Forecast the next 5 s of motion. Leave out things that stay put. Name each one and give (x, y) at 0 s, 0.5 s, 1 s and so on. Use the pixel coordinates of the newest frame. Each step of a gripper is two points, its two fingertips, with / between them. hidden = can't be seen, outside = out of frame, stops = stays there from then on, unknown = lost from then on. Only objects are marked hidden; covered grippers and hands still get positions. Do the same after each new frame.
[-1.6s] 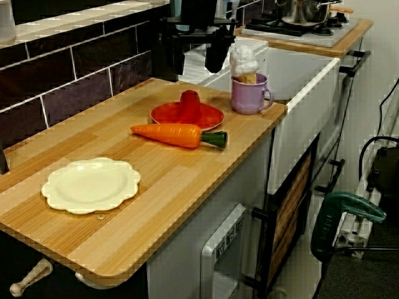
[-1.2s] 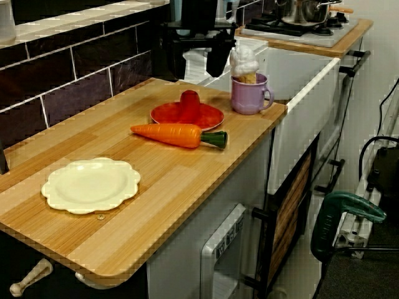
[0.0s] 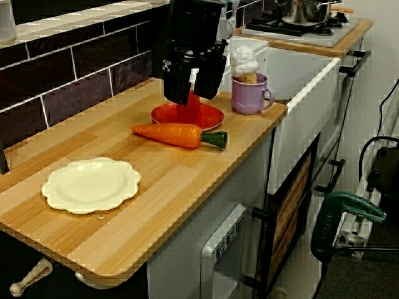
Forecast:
orange toy carrot: (180, 135) (180, 135) (180, 135) (180, 134) (180, 132) (178, 127) (165, 112) (145, 113) (125, 126) (113, 142) (105, 156)
red chili pepper: (188, 108) (188, 109) (188, 109) (191, 110) (195, 112) (198, 113) stops
red round plate: (187, 117) (187, 117) (188, 118) (191, 118) (197, 119) (201, 119) stops
black robot gripper: (178, 103)/(204, 98) (180, 116)/(202, 109) (182, 130)/(200, 120) (182, 136)/(198, 124) (181, 138)/(197, 124) (177, 136)/(194, 121) (159, 121)/(183, 109) (137, 123)/(166, 112) (117, 137)/(148, 126) (104, 152)/(134, 140) (94, 162)/(125, 151)

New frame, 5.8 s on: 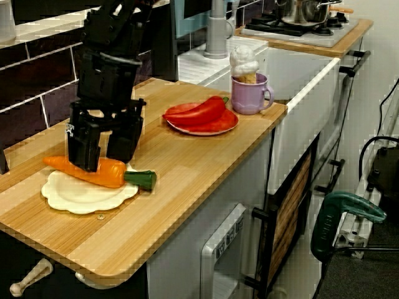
black robot gripper: (84, 169)/(120, 161) (104, 142)/(143, 137) (125, 115)/(167, 113) (146, 92)/(188, 94) (163, 90)/(200, 96) (180, 88)/(212, 97) (184, 91)/(215, 101) (184, 95)/(216, 104) (185, 100)/(216, 109) (185, 105)/(216, 114) (185, 110)/(216, 119)

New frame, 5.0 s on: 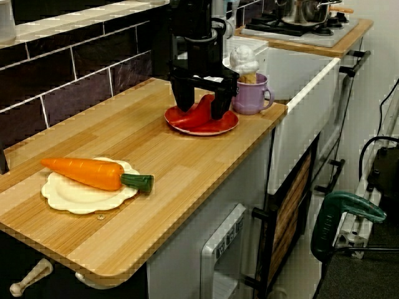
red chili pepper: (197, 113) (196, 114) (186, 109) (180, 98) (178, 83) (176, 69) (174, 55) (175, 45) (179, 38) (178, 42) (177, 46)
black robot gripper: (185, 110)/(216, 119) (187, 114)/(210, 124) (177, 111)/(201, 119) (172, 100)/(196, 105) (170, 86)/(195, 88) (168, 72)/(194, 71) (164, 59)/(191, 55) (165, 49)/(192, 44) (171, 40)/(196, 36) (168, 46)/(195, 43) (166, 51)/(194, 49)

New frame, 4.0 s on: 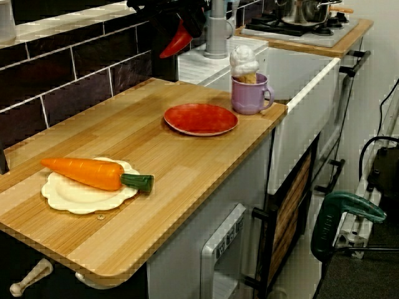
red chili pepper: (179, 38) (178, 42) (177, 46) (182, 45) (190, 40) (194, 38) (184, 50) (173, 61) (162, 73) (152, 98) (143, 123)
black robot gripper: (171, 40)/(196, 36) (168, 46)/(195, 43) (166, 51)/(194, 49) (171, 50)/(199, 50) (180, 46)/(208, 46) (186, 45)/(214, 46) (178, 58)/(204, 56) (170, 71)/(195, 67) (162, 84)/(185, 77) (153, 110)/(176, 101) (144, 135)/(167, 126)

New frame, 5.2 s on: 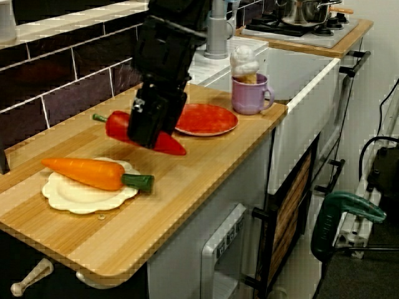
red chili pepper: (139, 133) (120, 139) (103, 147) (89, 159) (87, 174) (85, 189) (82, 202) (78, 211) (74, 220) stops
black robot gripper: (141, 146)/(163, 135) (123, 152)/(143, 139) (106, 160)/(125, 146) (93, 169)/(112, 155) (90, 172)/(110, 158) (86, 175)/(107, 161) (85, 178)/(108, 164) (89, 181)/(112, 166) (92, 184)/(116, 168) (86, 183)/(113, 164) (80, 181)/(111, 161)

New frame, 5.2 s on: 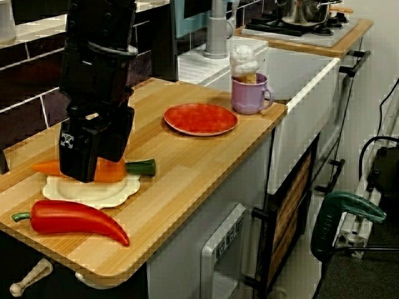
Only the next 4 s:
red chili pepper: (74, 220) (74, 220) (74, 220) (74, 220) (74, 220) (74, 220) (72, 222) (69, 226) (66, 230)
black robot gripper: (77, 180)/(110, 160) (69, 188)/(102, 167) (60, 197)/(95, 175) (51, 205)/(87, 182) (42, 214)/(79, 190) (39, 218)/(76, 195) (37, 222)/(75, 200) (38, 226)/(76, 204) (39, 229)/(76, 207)

